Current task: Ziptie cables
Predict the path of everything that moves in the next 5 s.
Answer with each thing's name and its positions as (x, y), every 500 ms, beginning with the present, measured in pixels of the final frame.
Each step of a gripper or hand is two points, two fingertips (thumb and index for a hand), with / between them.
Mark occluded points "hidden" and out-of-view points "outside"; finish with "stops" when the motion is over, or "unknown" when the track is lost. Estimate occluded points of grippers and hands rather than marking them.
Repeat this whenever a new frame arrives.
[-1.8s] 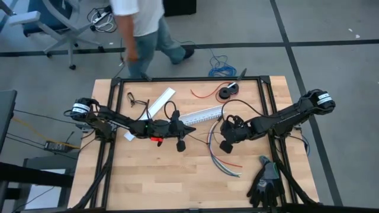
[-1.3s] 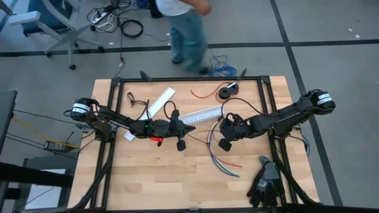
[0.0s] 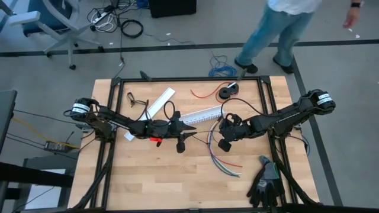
black zip tie: (212, 131) (212, 131) (212, 131) (213, 129) (215, 127) (210, 124) (208, 124) (209, 124) (209, 125) (207, 126) (205, 125)
hand on the left: outside (301, 31)/(296, 35) (291, 54)/(287, 57) (315, 47)/(309, 49) (338, 40)/(331, 41) outside (352, 26)/(346, 28) (366, 38)/(361, 39) (376, 46)/(372, 47) outside outside
hand on the right: (345, 24)/(345, 28) (357, 12)/(356, 16) outside outside outside outside (369, 73)/(372, 78) outside outside outside outside
robot's left gripper: (196, 129)/(197, 133) (197, 128)/(197, 132) (198, 131)/(198, 135) (197, 111)/(198, 115) (202, 113)/(202, 117) (212, 126)/(212, 130) (204, 121)/(204, 125) (197, 121)/(198, 125) (190, 119)/(191, 122) (189, 120)/(190, 124) (189, 122)/(191, 126)
robot's right gripper: (220, 133)/(220, 133) (219, 133)/(219, 133) (219, 132)/(219, 132) (224, 129)/(224, 129) (227, 129)/(227, 129) (218, 127)/(218, 127) (216, 128)/(216, 128) (219, 126)/(219, 126) (218, 129)/(218, 129) (216, 129)/(216, 129) (211, 127)/(211, 127)

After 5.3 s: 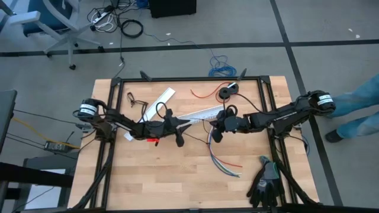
black zip tie: (204, 122) (203, 123) (201, 123) (201, 123) (201, 123) (201, 123) (203, 124) (203, 126) (203, 128) (200, 131) (196, 135)
hand on the left: outside outside (364, 50)/(358, 50) (363, 53)/(357, 54) (362, 56)/(356, 58) (362, 58)/(357, 61) (364, 59)/(359, 62) (365, 58)/(360, 60) (365, 56)/(361, 59) (365, 58)/(360, 61) (364, 62)/(359, 65)
hand on the right: outside outside (367, 102)/(364, 107) (367, 108)/(363, 113) (366, 114)/(362, 119) (365, 116)/(361, 121) (363, 114)/(359, 119) (363, 113)/(360, 119) (364, 113)/(360, 118) (365, 118)/(362, 123) (366, 127)/(363, 131)
robot's left gripper: (190, 121)/(192, 124) (195, 118)/(196, 122) (196, 117)/(197, 120) (196, 116)/(197, 119) (195, 116)/(196, 118) (195, 117)/(196, 118) (198, 115)/(198, 116) (198, 117)/(198, 117) (198, 117)/(198, 117) (199, 117)/(199, 117) (199, 121)/(199, 121)
robot's right gripper: (210, 123)/(210, 123) (208, 123)/(208, 123) (208, 123)/(208, 123) (208, 123)/(208, 123) (208, 123)/(208, 123) (208, 123)/(208, 123) (209, 124)/(209, 124) (209, 124)/(209, 124) (209, 125)/(209, 124) (206, 125)/(208, 122) (194, 130)/(195, 128)

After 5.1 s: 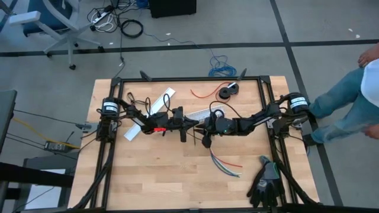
black zip tie: (195, 135) (194, 134) (195, 134) (195, 132) (195, 132) (195, 132) (196, 132) (192, 129) (183, 131) (175, 135) (172, 141)
hand on the left: (364, 63)/(359, 66) (377, 62)/(374, 64) outside outside outside outside outside outside outside outside outside
hand on the right: (366, 128)/(364, 133) (349, 127)/(347, 132) (354, 106)/(352, 112) (335, 58)/(335, 66) (318, 43)/(318, 50) (300, 27)/(300, 34) outside outside outside outside outside
robot's left gripper: (199, 122)/(199, 122) (199, 122)/(199, 122) (199, 121)/(199, 121) (199, 120)/(199, 121) (196, 120)/(196, 122) (196, 121)/(196, 121) (195, 121)/(195, 121) (191, 120)/(191, 120) (186, 120)/(186, 121) (175, 127)/(175, 127) (173, 134)/(173, 134)
robot's right gripper: (195, 130)/(195, 128) (194, 128)/(194, 125) (193, 128)/(193, 125) (193, 124)/(193, 124) (193, 124)/(193, 124) (193, 124)/(193, 124) (193, 125)/(193, 125) (206, 122)/(207, 121) (225, 130)/(225, 130) (234, 137)/(234, 137) (231, 139)/(231, 139)

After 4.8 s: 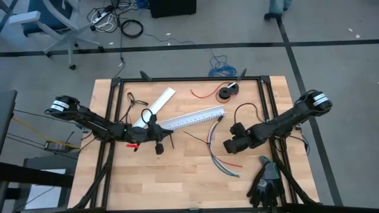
multicolored cable bundle: (216, 151) (216, 151) (216, 152) (217, 152) (217, 153) (219, 158) (222, 163) (223, 166) stops
black zip tie: (172, 140) (171, 142) (171, 144) (171, 144) (171, 145) (174, 145) (178, 145) (183, 146) (188, 147) (194, 148) (198, 149)
black zip tie: (197, 138) (197, 138) (199, 139) (203, 139) (206, 140) hidden hidden hidden hidden (221, 162) (224, 161)
hand on the left: outside outside outside outside outside outside outside outside outside (322, 30)/(316, 32) (332, 61)/(325, 63)
robot's left gripper: (173, 132)/(173, 132) (173, 135)/(173, 135) (174, 136)/(174, 136) (174, 136)/(174, 136) (173, 137)/(173, 137) (173, 140)/(173, 140) (176, 139)/(176, 139) (186, 134)/(186, 134) (197, 139)/(197, 139) (200, 142)/(200, 142) (202, 146)/(202, 146)
robot's right gripper: (234, 140)/(234, 140) (223, 135)/(223, 135) (211, 128)/(216, 127) (208, 132)/(216, 131) (214, 133)/(216, 133) (217, 140)/(217, 140) (210, 147)/(210, 147) (207, 156)/(207, 156) (203, 155)/(203, 155) (201, 154)/(201, 151) (204, 153)/(204, 149)

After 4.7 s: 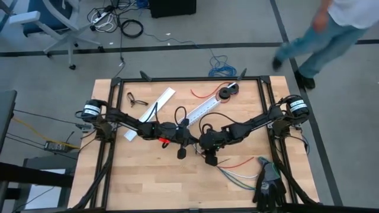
black zip tie: (196, 148) (200, 149) (203, 152) stops
black zip tie: (221, 162) (226, 160) (230, 158) (232, 157) (232, 157) hidden hidden hidden hidden hidden hidden
hand on the left: (322, 30)/(316, 32) (338, 82)/(331, 83) (348, 113)/(340, 114) outside outside outside outside outside outside outside outside
robot's left gripper: (200, 141)/(200, 141) (203, 145)/(203, 145) (207, 149)/(207, 149) (208, 151)/(208, 151) (208, 151)/(208, 151) (208, 149)/(208, 149) (208, 148)/(208, 148) stops
robot's right gripper: (201, 154)/(201, 150) (208, 149)/(209, 145) (215, 147)/(216, 143) (222, 143)/(223, 139) (212, 145)/(214, 141) (208, 149)/(210, 145) (207, 152)/(208, 147) (201, 150)/(202, 146) stops

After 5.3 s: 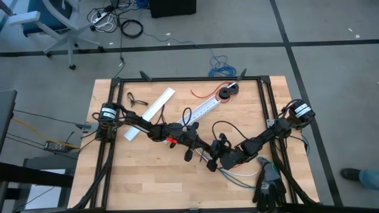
black zip tie: (202, 154) (202, 154) (204, 153) (205, 151) (206, 149) (207, 146) (207, 146) (208, 146) (209, 149) stops
robot's left gripper: (209, 145)/(209, 145) (210, 144)/(210, 144) (211, 141)/(211, 141) (212, 136)/(212, 136) (212, 131)/(212, 131) (211, 126)/(211, 126) (211, 126)/(211, 126) (211, 129)/(211, 129) (209, 136)/(209, 137) (209, 141)/(208, 145) (206, 142)/(206, 147)
robot's right gripper: (203, 149)/(203, 149) (204, 151)/(204, 151) (205, 153)/(205, 153) (205, 155)/(205, 155) (205, 155)/(205, 155) (205, 157)/(205, 157) (206, 157)/(206, 157) (205, 157)/(206, 156) (204, 156)/(206, 152) (208, 156)/(211, 153) (216, 160)/(218, 157)

